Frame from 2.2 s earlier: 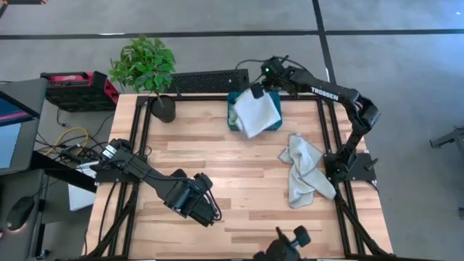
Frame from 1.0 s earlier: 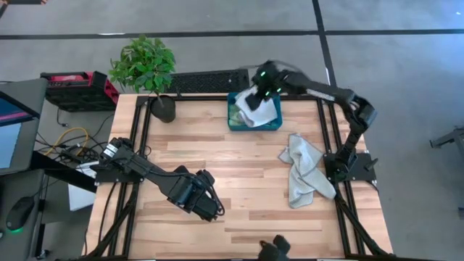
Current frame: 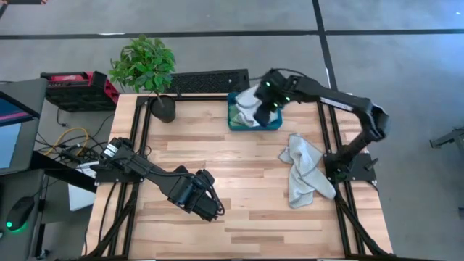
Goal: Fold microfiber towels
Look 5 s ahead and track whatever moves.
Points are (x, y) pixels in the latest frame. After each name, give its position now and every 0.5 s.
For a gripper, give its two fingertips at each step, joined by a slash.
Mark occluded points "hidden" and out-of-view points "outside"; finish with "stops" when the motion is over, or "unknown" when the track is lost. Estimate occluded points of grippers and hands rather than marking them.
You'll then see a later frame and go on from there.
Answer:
light grey microfiber towel: (305, 171) (305, 171) (305, 171) (305, 171) (304, 172) (294, 174) (268, 173) (262, 173) stops
robot's right gripper: (253, 115)/(257, 108) (291, 138)/(298, 130) (298, 160)/(305, 153) (296, 155)/(303, 149) (299, 153)/(302, 151) (275, 150)/(275, 150) (248, 173)/(248, 173) (245, 180)/(245, 178) (261, 167)/(264, 161) (276, 155)/(279, 150) (274, 156)/(278, 151)

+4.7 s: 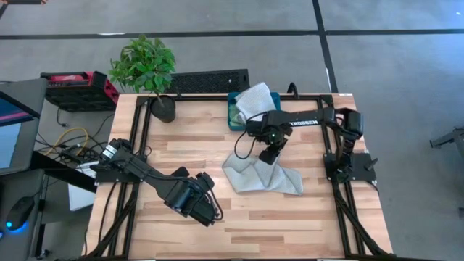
robot's left gripper: (196, 189)/(201, 195) (196, 189)/(201, 195) (196, 189)/(201, 195) (211, 185)/(214, 193) (243, 174)/(241, 182) (248, 160)/(246, 166) (255, 160)/(253, 167) (253, 163)/(250, 169) (253, 164)/(251, 170) (251, 170)/(251, 172) (246, 166)/(246, 166)
robot's right gripper: (275, 156)/(278, 151) (277, 156)/(280, 151) (275, 158)/(276, 155) (273, 159)/(273, 159) (277, 162)/(277, 162) (278, 162)/(278, 162) (278, 159)/(278, 159) (279, 159)/(279, 159) (279, 159)/(279, 159) (280, 159)/(280, 159) (286, 154)/(286, 154)

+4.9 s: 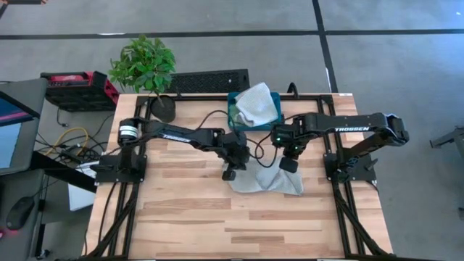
light grey microfiber towel: (263, 173) (267, 167) (249, 145) (244, 135) (247, 164) (247, 186) (247, 190) (247, 188) (249, 183) stops
robot's left gripper: (246, 169)/(246, 169) (238, 152)/(238, 152) (218, 121)/(218, 121) (210, 116)/(210, 116) (210, 174)/(210, 174) (205, 222)/(205, 222) (204, 240)/(204, 240) (205, 212)/(205, 212) (209, 186)/(209, 186) (211, 175)/(211, 175) (211, 165)/(214, 169)
robot's right gripper: (286, 158)/(286, 158) (290, 144)/(290, 144) (281, 124)/(281, 124) (288, 121)/(288, 121) (295, 159)/(295, 159) (294, 191)/(294, 191) (287, 212)/(287, 212) (288, 190)/(288, 190) (290, 173)/(290, 173) (289, 164)/(290, 163) (284, 164)/(286, 158)

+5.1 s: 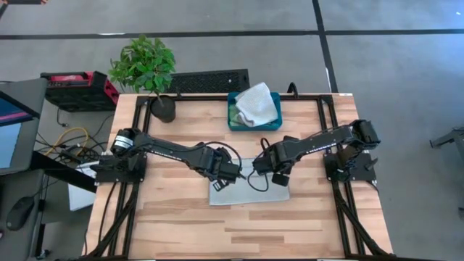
light grey microfiber towel: (249, 181) (249, 181) (249, 181) (249, 181) (249, 181) (249, 181) (249, 181) (243, 182) (238, 182) (233, 182) (230, 182)
robot's left gripper: (211, 164)/(214, 169) (207, 174)/(211, 181) (206, 178)/(210, 185) (206, 178)/(210, 184) (206, 176)/(211, 183) (205, 176)/(210, 182) (205, 176)/(209, 182) (205, 177)/(209, 183) (203, 178)/(207, 185) (198, 184)/(203, 190) (195, 185)/(201, 191)
robot's right gripper: (284, 165)/(287, 158) (288, 200)/(285, 190) (283, 195)/(282, 187) (276, 182)/(276, 175) (272, 162)/(274, 155) (280, 180)/(278, 173) (284, 201)/(281, 193) (285, 199)/(283, 193) (268, 188)/(267, 188) (241, 178)/(241, 178) (226, 176)/(226, 176)

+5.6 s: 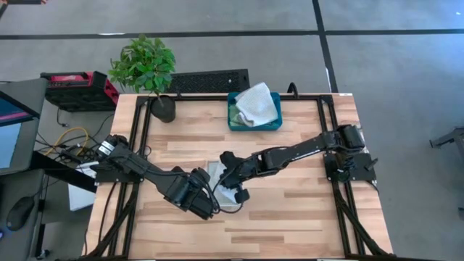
light grey microfiber towel: (225, 183) (225, 183) (225, 183) (225, 183) (225, 183) (221, 181) (218, 180) stops
robot's left gripper: (193, 186)/(199, 192) (196, 187)/(201, 192) (228, 188)/(231, 195) (230, 176)/(232, 183) (227, 171)/(229, 177) (215, 166)/(218, 171) (212, 164)/(215, 170) (222, 162)/(225, 168) (212, 159)/(216, 165) (204, 159)/(208, 165) (202, 163)/(207, 169)
robot's right gripper: (220, 184)/(219, 181) (230, 187)/(228, 177) (254, 176)/(252, 165) (256, 173)/(255, 162) (255, 174)/(254, 163) (255, 174)/(254, 163) (255, 174)/(254, 163) (255, 173)/(254, 163) (255, 173)/(254, 163) (255, 173)/(254, 163) (241, 173)/(244, 164)

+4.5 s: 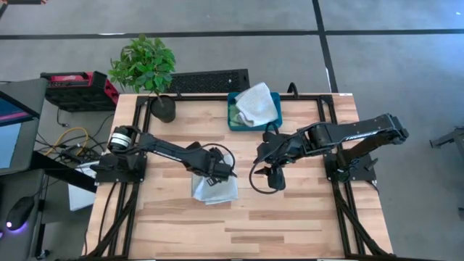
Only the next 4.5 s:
light grey microfiber towel: (215, 179) (215, 179) (215, 179) (215, 179) (215, 179) (217, 175) (229, 150) (244, 122) (252, 110) (254, 107)
robot's left gripper: (204, 159)/(208, 165) (202, 162)/(206, 168) (201, 170)/(207, 176) (201, 170)/(207, 176) (201, 170)/(207, 176) (201, 170)/(207, 176) (201, 170)/(207, 176) (201, 170)/(207, 176) (201, 170)/(207, 176) (202, 166)/(208, 172)
robot's right gripper: (255, 173)/(254, 163) (243, 173)/(245, 165) (229, 161)/(235, 156) (228, 162)/(233, 157) (223, 165)/(227, 160) (226, 162)/(227, 161) (237, 137)/(237, 136) (249, 107)/(249, 107) (264, 92)/(264, 91) (266, 88)/(267, 87)

